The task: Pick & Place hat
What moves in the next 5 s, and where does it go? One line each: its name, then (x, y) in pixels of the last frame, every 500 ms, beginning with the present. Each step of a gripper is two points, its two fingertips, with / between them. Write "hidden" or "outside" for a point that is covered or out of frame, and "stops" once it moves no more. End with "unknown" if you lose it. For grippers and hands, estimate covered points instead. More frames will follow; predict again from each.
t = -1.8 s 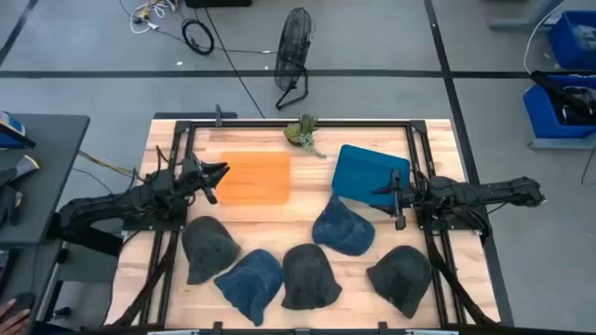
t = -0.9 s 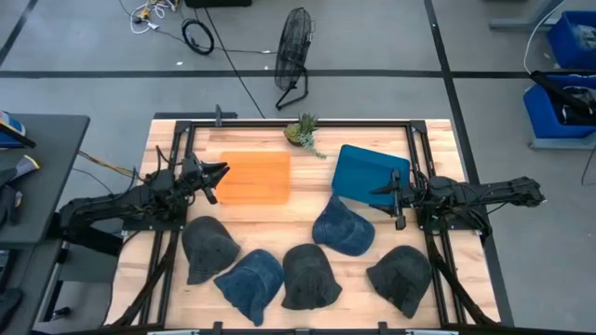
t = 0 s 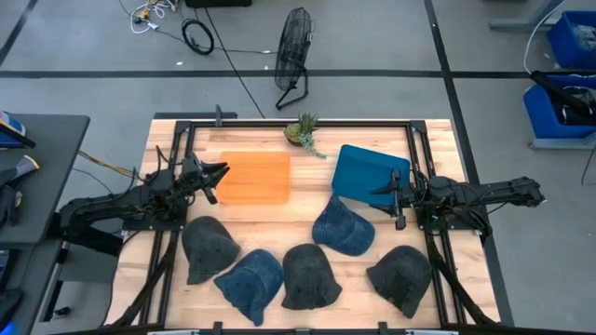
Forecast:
robot's left gripper: (228, 164)/(229, 167) (228, 164)/(229, 167) (228, 164)/(229, 167) (228, 164)/(229, 167) (227, 163)/(229, 167) (229, 166)/(230, 169) (217, 159)/(219, 168) stops
robot's right gripper: (370, 204)/(369, 193) (370, 204)/(369, 193) (370, 204)/(369, 193) (370, 204)/(369, 193) (370, 204)/(369, 193) (370, 204)/(369, 193) (370, 204)/(369, 193) (370, 198)/(369, 189) (372, 186)/(372, 178) (375, 183)/(375, 174) (378, 182)/(377, 174)

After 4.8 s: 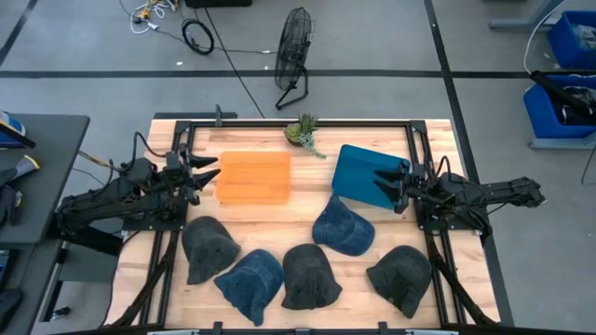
blue denim cap: (343, 228) (343, 228) (343, 228) (343, 228) (343, 231) (346, 225) (365, 181) (377, 175) (374, 180) stops
dark gray cap: (309, 278) (309, 278) (309, 278) (309, 278) (308, 287) (306, 295) stops
robot's left gripper: (218, 159)/(221, 169) (218, 156)/(220, 167) (234, 149)/(237, 160) (238, 150)/(241, 161) (238, 150)/(241, 162) (238, 150)/(241, 162) (238, 150)/(241, 162) (238, 150)/(241, 162) (238, 150)/(241, 162) (238, 151)/(241, 162) (250, 179)/(249, 191)
robot's right gripper: (375, 179)/(376, 170) (377, 180)/(376, 171) (340, 219)/(345, 213) (345, 226)/(354, 221) (345, 225)/(350, 222) (345, 221)/(345, 221) (374, 169)/(374, 169) (386, 165)/(386, 165) (380, 175)/(380, 175) (375, 173)/(380, 171) (337, 164)/(341, 160)

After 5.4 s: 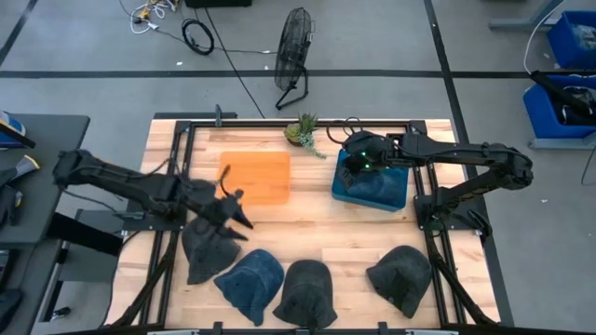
blue denim cap: (251, 285) (251, 285) (251, 285) (252, 285) (265, 258) (287, 211) (295, 183) (293, 168) (291, 161) (290, 161) (303, 156)
robot's left gripper: (254, 230)/(249, 241) (254, 260)/(251, 269) (247, 268)/(242, 281) (245, 264)/(241, 276) (252, 256)/(252, 257) (273, 201)/(273, 202) (278, 163)/(278, 164) (276, 157)/(277, 158) (275, 156)/(275, 157) (277, 162)/(278, 163) (277, 162)/(278, 165)
robot's right gripper: (337, 166)/(340, 161) (337, 166)/(341, 161) (337, 166)/(341, 162) (337, 166)/(341, 162) (337, 166)/(340, 161) (334, 164)/(339, 157) (312, 166)/(315, 154) (295, 175)/(299, 164) (292, 171)/(297, 158) (300, 164)/(303, 158) (302, 165)/(302, 165)

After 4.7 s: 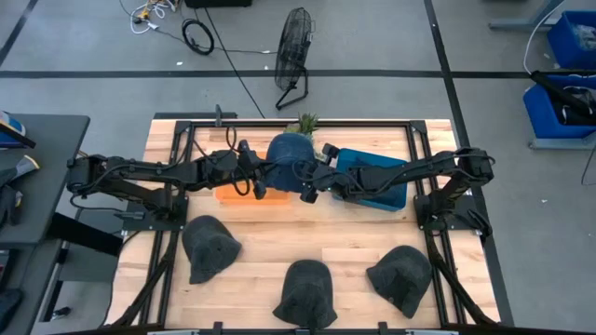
blue denim cap: (290, 162) (311, 152) (333, 141) (369, 165) (367, 165) (366, 169) (368, 174) (371, 178) stops
robot's left gripper: (277, 163)/(278, 164) (276, 160)/(279, 166) (275, 158)/(278, 167) (274, 159)/(278, 168) (273, 160)/(277, 169) (273, 160)/(277, 169) (273, 162)/(276, 170) (271, 166)/(274, 175) (270, 166)/(273, 175) (270, 166)/(273, 175) (272, 172)/(274, 181)
robot's right gripper: (301, 164)/(301, 163) (304, 166)/(304, 166) (348, 144)/(348, 144) (383, 165)/(383, 165) (376, 162)/(377, 162) (379, 169)/(379, 169) (381, 179)/(381, 179) (380, 182)/(380, 182) (378, 186)/(379, 187) (377, 185)/(383, 185) (359, 178)/(366, 175)

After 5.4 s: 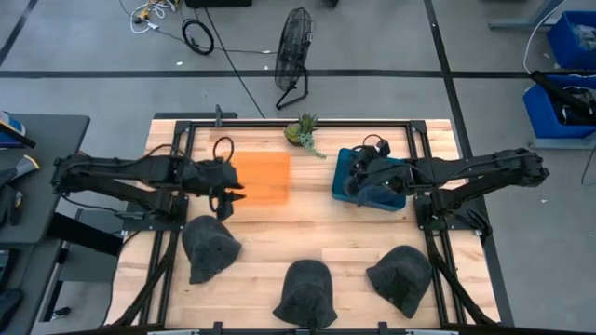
dark gray cap: (209, 248) (209, 248) (210, 249) (226, 248) (233, 223) (241, 199) (248, 175) (245, 168) (247, 170) stops
robot's left gripper: (244, 188)/(246, 196) (218, 226)/(220, 233) (216, 232)/(217, 238) (231, 230)/(231, 230) (254, 174)/(254, 174) (250, 154)/(250, 154) (246, 162)/(247, 163) (246, 154)/(247, 156) (243, 153)/(248, 158) (259, 172)/(261, 178) (281, 217)/(281, 223)
robot's right gripper: (340, 160)/(346, 153) (335, 165)/(340, 158) (332, 168)/(338, 161) (332, 168)/(337, 161) (332, 168)/(337, 161) (332, 168)/(338, 161) (332, 168)/(338, 161) (332, 168)/(338, 161) (332, 168)/(337, 162) (330, 175)/(335, 168) (332, 176)/(337, 169)

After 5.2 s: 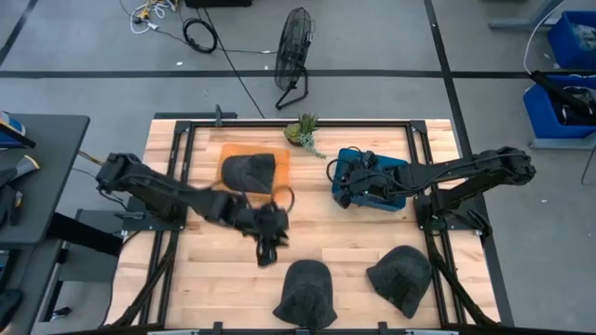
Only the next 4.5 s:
dark gray cap: (306, 295) (306, 295) (306, 295) (307, 294) (313, 282) (314, 237) (277, 184) (247, 168) (249, 168) (252, 168)
robot's left gripper: (288, 239)/(288, 246) (294, 264)/(293, 272) (298, 277)/(297, 291) (296, 282)/(295, 296) (300, 275)/(300, 276) (308, 238)/(308, 238) (263, 179)/(263, 179) (245, 165)/(245, 165) (250, 169)/(252, 168) (248, 171)/(254, 169)

